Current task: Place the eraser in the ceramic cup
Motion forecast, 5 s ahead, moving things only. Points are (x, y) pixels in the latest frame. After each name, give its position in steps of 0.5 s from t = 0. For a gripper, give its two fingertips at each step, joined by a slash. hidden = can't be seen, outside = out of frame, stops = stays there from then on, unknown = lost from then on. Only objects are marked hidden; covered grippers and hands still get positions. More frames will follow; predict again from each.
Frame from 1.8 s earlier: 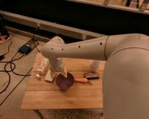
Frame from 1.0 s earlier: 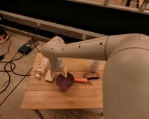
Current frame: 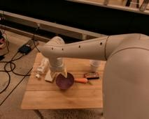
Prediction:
robot's right gripper: (54, 79)/(68, 77) (54, 79)/(68, 77) (54, 76)/(68, 75) (51, 73)/(64, 72) (48, 71)/(60, 70) (48, 71)/(60, 71) (49, 74)/(60, 73) (48, 72)/(60, 72) (47, 73)/(59, 73) (47, 75)/(58, 74) (47, 77)/(59, 76)

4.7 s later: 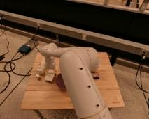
white eraser: (50, 76) (49, 76) (48, 76) (50, 70) (52, 68) (57, 64) (64, 60) (70, 58) (77, 55) (83, 52) (88, 51)
robot's right gripper: (47, 76)/(59, 75) (47, 77)/(59, 76) (48, 77)/(58, 76) (51, 69)/(52, 69) (52, 67)/(53, 67) (59, 62)/(60, 62) (66, 57)/(67, 57) (72, 55)/(73, 55) (79, 52)/(80, 52) (87, 49)/(88, 49) (91, 48)/(92, 48)

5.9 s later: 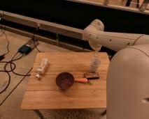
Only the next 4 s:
white eraser: (96, 53) (97, 56) (96, 58) (95, 60) (95, 60) (95, 59) (95, 60) stops
robot's right gripper: (99, 51)/(100, 51) (99, 53)/(100, 54) (97, 55)/(98, 55) (97, 57)/(98, 57) (94, 56)/(101, 57) (90, 54)/(104, 56) (90, 54)/(104, 56) (89, 55)/(104, 56) (88, 55)/(103, 56)

